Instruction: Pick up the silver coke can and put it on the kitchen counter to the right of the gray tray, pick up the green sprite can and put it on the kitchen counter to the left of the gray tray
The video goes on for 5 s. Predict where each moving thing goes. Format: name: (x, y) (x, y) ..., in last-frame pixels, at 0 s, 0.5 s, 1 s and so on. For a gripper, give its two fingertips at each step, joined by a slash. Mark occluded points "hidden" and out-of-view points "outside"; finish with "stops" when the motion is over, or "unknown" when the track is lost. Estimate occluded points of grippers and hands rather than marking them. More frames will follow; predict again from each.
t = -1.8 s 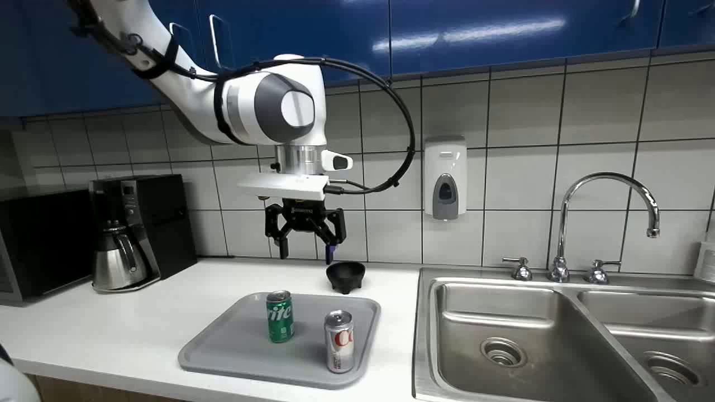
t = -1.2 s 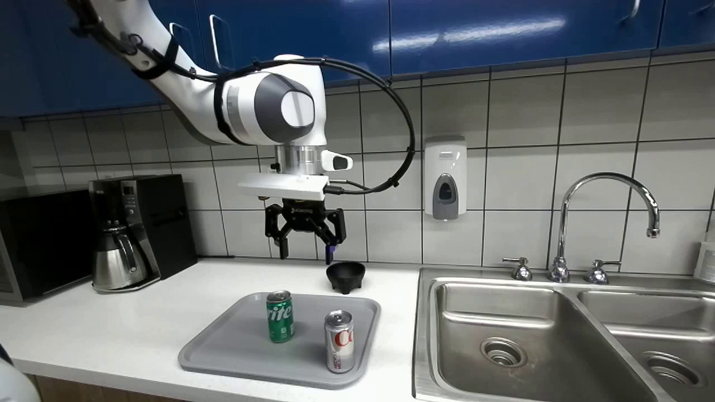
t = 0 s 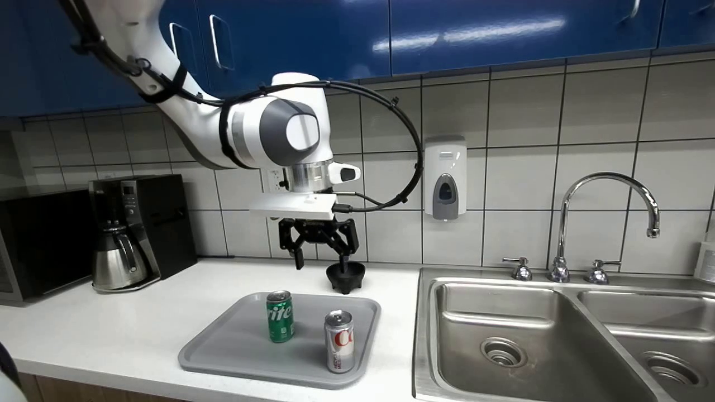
silver Diet Coke can: (340, 342) (340, 342) (340, 342) (340, 342) (340, 342) (340, 342) (342, 341) (342, 330) (347, 319) (360, 313) (374, 315)
gripper: (343, 270)/(302, 269) (354, 287)/(313, 285) (357, 305)/(316, 302) (359, 323)/(319, 318) (361, 334)/(321, 330) (361, 338)/(325, 334) (357, 340)/(330, 337) (356, 332)/(330, 329) (359, 316)/(334, 314) (373, 309)/(348, 305) (390, 316)/(365, 310)

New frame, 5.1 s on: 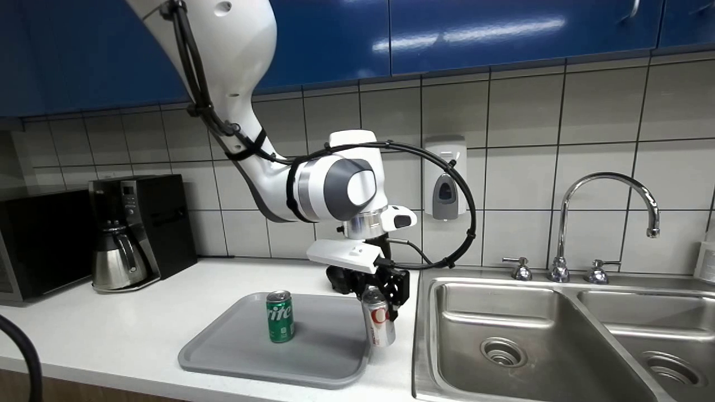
silver Diet Coke can: (378, 317) (384, 327) (387, 336) (389, 340) stops
gripper: (394, 319)/(368, 313) (400, 328)/(375, 322) (403, 337)/(378, 330) (406, 341)/(380, 333) (414, 332)/(377, 323) (415, 306)/(378, 298) (395, 285)/(360, 280) (369, 275)/(335, 272) (346, 273)/(311, 273) (328, 272)/(293, 274) (313, 273)/(277, 278)

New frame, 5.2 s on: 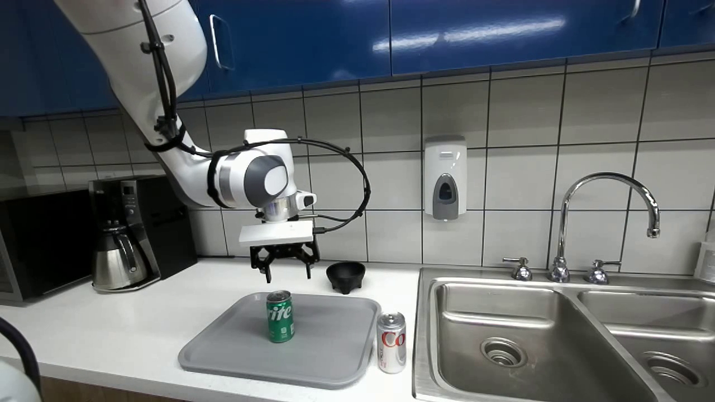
green Sprite can: (280, 316) (280, 316) (280, 316) (280, 316) (281, 316) (282, 315) (274, 309) (255, 300) (227, 298) (204, 297) (188, 301)
gripper: (308, 276)/(271, 281) (303, 290)/(266, 296) (302, 302)/(264, 309) (302, 307)/(265, 315) (300, 311)/(267, 318) (296, 313)/(271, 319) (291, 304)/(266, 311) (269, 296)/(243, 302) (241, 294)/(215, 301) (217, 292)/(191, 301) (201, 295)/(174, 305)

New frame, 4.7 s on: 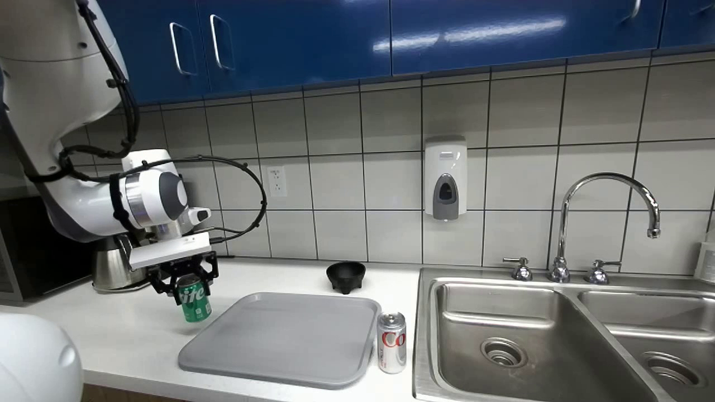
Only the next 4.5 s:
green Sprite can: (193, 297) (183, 305) (178, 310) stops
gripper: (208, 293)/(182, 302) (196, 299)/(170, 308) (191, 305)/(164, 315) (197, 294)/(158, 308) (201, 280)/(164, 293) (216, 267)/(179, 280) (246, 267)/(210, 278) (268, 270)/(232, 281) (283, 274)/(246, 283) (292, 283)/(255, 292)

